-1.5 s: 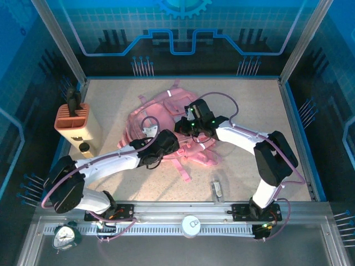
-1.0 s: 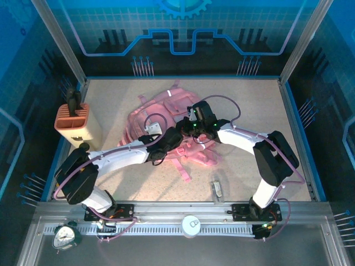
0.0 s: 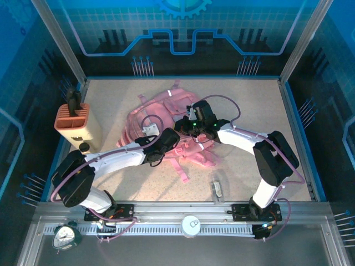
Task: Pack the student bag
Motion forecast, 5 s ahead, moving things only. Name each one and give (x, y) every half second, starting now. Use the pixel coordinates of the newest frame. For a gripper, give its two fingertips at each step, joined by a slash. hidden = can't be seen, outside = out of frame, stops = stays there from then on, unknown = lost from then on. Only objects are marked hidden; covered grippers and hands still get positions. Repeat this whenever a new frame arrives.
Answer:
pink backpack: (169, 126) (170, 126) (171, 125) (172, 123) (174, 126) (174, 126) (174, 126) (177, 127) (180, 127) stops
robot's left gripper: (158, 144)/(164, 141) (163, 141)/(163, 140) (156, 140)/(156, 140) (172, 142)/(172, 142) (182, 145)/(182, 145) (182, 145)/(182, 145) (179, 145)/(179, 145) (162, 142)/(162, 142) (183, 144)/(183, 144) stops
robot's right gripper: (174, 128)/(174, 128) (176, 127)/(176, 127) (179, 126)/(179, 126) (184, 116)/(186, 117) (191, 114)/(200, 118) (183, 127)/(189, 132) (186, 131)/(186, 131) (193, 129)/(193, 129) (199, 117)/(207, 121) (197, 133)/(204, 139) (200, 135)/(200, 136)

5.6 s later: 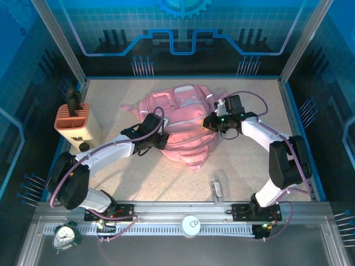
small clear plastic stationery case: (217, 189) (217, 189) (217, 189) (217, 189) (217, 189) (217, 189) (215, 186) (214, 183) (216, 172) (215, 168) (214, 167)
robot's left gripper: (163, 138)/(163, 138) (159, 131)/(159, 131) (156, 129)/(167, 132) (161, 152)/(178, 154) (163, 167)/(182, 168) (160, 169)/(178, 167) (159, 168)/(177, 167) (157, 165)/(176, 165) (164, 136)/(182, 146) (175, 120)/(188, 134) (169, 120)/(180, 130)
robot's right gripper: (203, 125)/(203, 125) (203, 118)/(203, 118) (203, 115)/(210, 117) (207, 146)/(225, 146) (212, 177)/(232, 174) (211, 195)/(228, 191) (211, 195)/(222, 193) (211, 192)/(220, 190) (213, 176)/(223, 176) (211, 173)/(221, 173) (211, 173)/(220, 173)

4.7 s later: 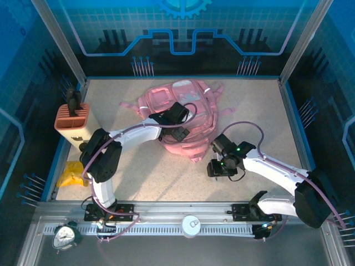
pink backpack: (181, 116) (181, 116) (181, 116) (181, 117) (185, 127) stops
small clear plastic stationery case: (215, 167) (214, 167) (214, 167) (211, 156) (209, 136) (206, 134) (204, 132) hidden hidden hidden hidden
robot's left gripper: (169, 119)/(182, 132) (170, 119)/(179, 126) (175, 121)/(180, 127) (182, 123)/(182, 123) (191, 132)/(192, 132) (193, 132)/(194, 132) (193, 133)/(194, 133) (192, 132)/(194, 132) (174, 139)/(182, 136) (173, 143)/(179, 139) (182, 138)/(182, 138)
robot's right gripper: (211, 173)/(220, 173) (210, 173)/(219, 172) (210, 172)/(219, 172) (208, 163)/(217, 162) (206, 141)/(215, 142) (199, 130)/(210, 134) (202, 138)/(206, 139) (196, 136)/(201, 138) (208, 144)/(215, 146) (200, 156)/(210, 156) (192, 157)/(204, 157)

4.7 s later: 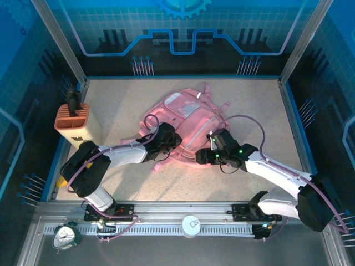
pink backpack: (186, 127) (188, 127) (190, 126) (190, 125) (190, 125) (189, 126) (186, 128) (185, 128) (184, 128) (182, 129) (179, 130)
robot's left gripper: (176, 141)/(179, 139) (184, 138)/(184, 138) (185, 139)/(185, 139) (184, 138)/(184, 138) (182, 136)/(182, 136) (175, 135)/(175, 135) (162, 131)/(170, 126) (169, 152)/(178, 145) (178, 149)/(179, 147) (176, 146)/(176, 145) (166, 143)/(167, 142)
robot's right gripper: (198, 157)/(209, 157) (190, 155)/(200, 155) (188, 153)/(195, 153) (190, 153)/(191, 153) (192, 152)/(192, 152) (204, 152)/(204, 152) (189, 158)/(189, 158) (189, 159)/(189, 159) (189, 159)/(189, 159) (201, 152)/(201, 152) (208, 147)/(208, 147)

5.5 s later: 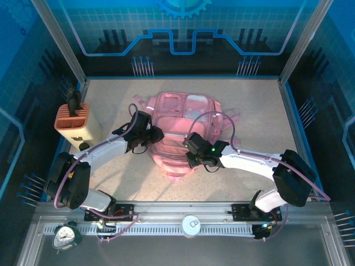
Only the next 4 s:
robot's left gripper: (158, 137)/(162, 135) (166, 150)/(174, 145) (171, 152)/(178, 145) (171, 143)/(171, 143) (165, 141)/(165, 141) (160, 142)/(166, 139) (124, 137)/(143, 131) (104, 135)/(124, 132) (117, 127)/(136, 128)
robot's right gripper: (193, 157)/(193, 156) (192, 157)/(193, 157) (192, 157)/(192, 156) (197, 154)/(197, 154) (202, 144)/(202, 144) (202, 139)/(206, 138) (224, 127)/(244, 128) (232, 132)/(251, 130) (230, 125)/(249, 123)

